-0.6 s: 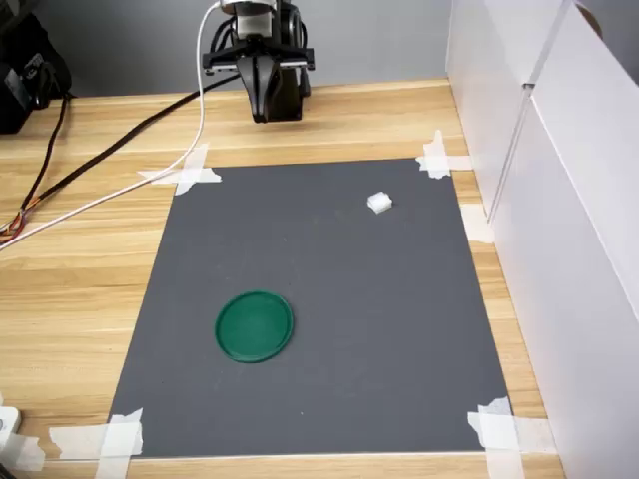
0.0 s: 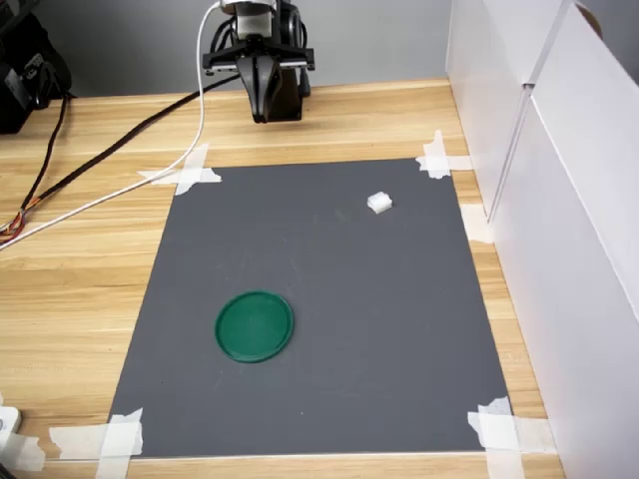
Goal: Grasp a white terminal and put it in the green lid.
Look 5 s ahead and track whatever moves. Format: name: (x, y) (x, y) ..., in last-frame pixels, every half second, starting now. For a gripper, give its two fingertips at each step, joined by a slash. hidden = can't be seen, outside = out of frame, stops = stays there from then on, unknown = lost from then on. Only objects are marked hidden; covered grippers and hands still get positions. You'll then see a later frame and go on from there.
white terminal block: (379, 203) (379, 203) (379, 203) (379, 203) (379, 203) (379, 203) (379, 203) (379, 203) (379, 203) (380, 202) (365, 205)
gripper: (262, 121)/(262, 121) (262, 107)/(262, 107) (260, 129)/(260, 129) (252, 158)/(252, 158) (336, 160)/(336, 160) (383, 146)/(382, 148) (388, 147)/(373, 171) (386, 162)/(372, 194) (386, 175)/(377, 211) (383, 184)/(376, 213) (376, 191)/(369, 210)

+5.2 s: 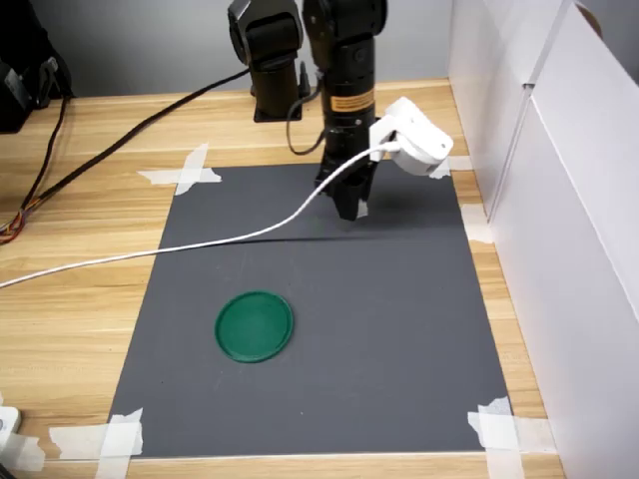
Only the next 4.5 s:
white terminal block: (355, 208) (280, 242) (266, 264) (253, 287) (243, 309) (247, 320) stops
gripper: (362, 198)/(350, 216) (289, 235)/(259, 250) (243, 277)/(211, 293) (248, 299)/(217, 315) (258, 294)/(229, 313) (261, 293)/(220, 314) (198, 156)/(192, 156) (210, 71)/(209, 71) (229, 49)/(229, 49) (247, 100)/(247, 100)

